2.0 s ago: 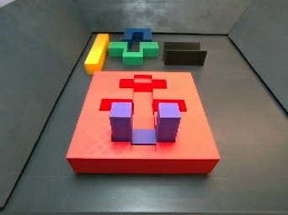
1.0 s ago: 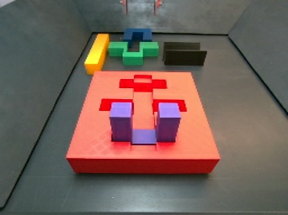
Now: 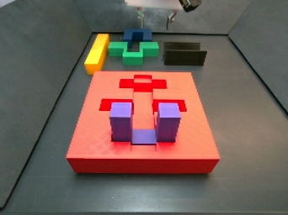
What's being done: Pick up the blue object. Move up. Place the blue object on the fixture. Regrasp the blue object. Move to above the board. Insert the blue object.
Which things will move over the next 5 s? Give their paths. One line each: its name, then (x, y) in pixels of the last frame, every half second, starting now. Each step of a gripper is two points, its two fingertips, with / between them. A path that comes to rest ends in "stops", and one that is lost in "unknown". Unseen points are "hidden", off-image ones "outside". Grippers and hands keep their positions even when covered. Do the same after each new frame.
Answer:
blue U-shaped block: (137, 37) (137, 37) (137, 37) (137, 37) (137, 37) (140, 36) (141, 35) (140, 35) (141, 33) (140, 22) (155, 9)
gripper: (167, 28)/(143, 26) (162, 34)/(139, 32) (161, 35)/(138, 35) (162, 40)/(139, 39) (161, 41)/(138, 41) (154, 41)/(144, 41) (156, 40)/(146, 40) (155, 40)/(144, 39) (156, 37)/(145, 37) (155, 26)/(144, 26) (170, 12)/(158, 12)

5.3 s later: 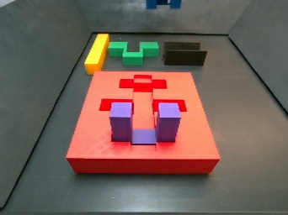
blue U-shaped block: (164, 1) (173, 1) (182, 1) (187, 3) (188, 12) (190, 22) (190, 30) (188, 35) (186, 40) (185, 43) (185, 45)
gripper: (182, 1)/(169, 1) outside outside outside outside (219, 6)/(204, 8) (212, 24)/(198, 25) (207, 34)/(194, 35) (207, 35)/(193, 35) (215, 34)/(185, 36) (214, 35)/(184, 36)

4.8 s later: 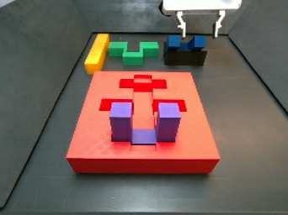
gripper: (215, 36)/(185, 37) (212, 31)/(182, 33) (215, 20)/(185, 28) (219, 17)/(189, 23) (218, 18)/(189, 19) (223, 17)/(193, 20) (223, 21)/(193, 22) (218, 35)/(190, 35) (213, 38)/(185, 38) (211, 37)/(183, 38) (209, 40)/(182, 42)

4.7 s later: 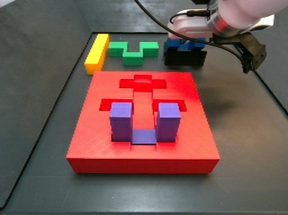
blue U-shaped block: (185, 45) (185, 45) (180, 44) (180, 43) (179, 42) hidden hidden hidden hidden hidden hidden
gripper: (210, 39)/(182, 41) (208, 42)/(181, 43) (203, 42)/(186, 43) (201, 41)/(189, 42) (200, 40)/(188, 41) (198, 41)/(186, 42) outside outside outside outside outside

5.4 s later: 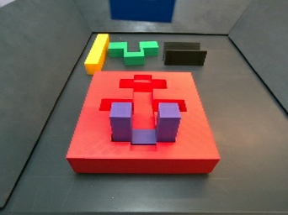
blue U-shaped block: (142, 3) (149, 13) (155, 22) (162, 32) (152, 41) (154, 50) (152, 58) (145, 61) (140, 61) (141, 63) (143, 66)
gripper: outside outside (201, 4)/(179, 2) (193, 18)/(172, 16) (183, 24)/(162, 24) (187, 38)/(167, 38) (178, 44)/(159, 43) (173, 48)/(154, 48) (168, 48)/(149, 48) stops

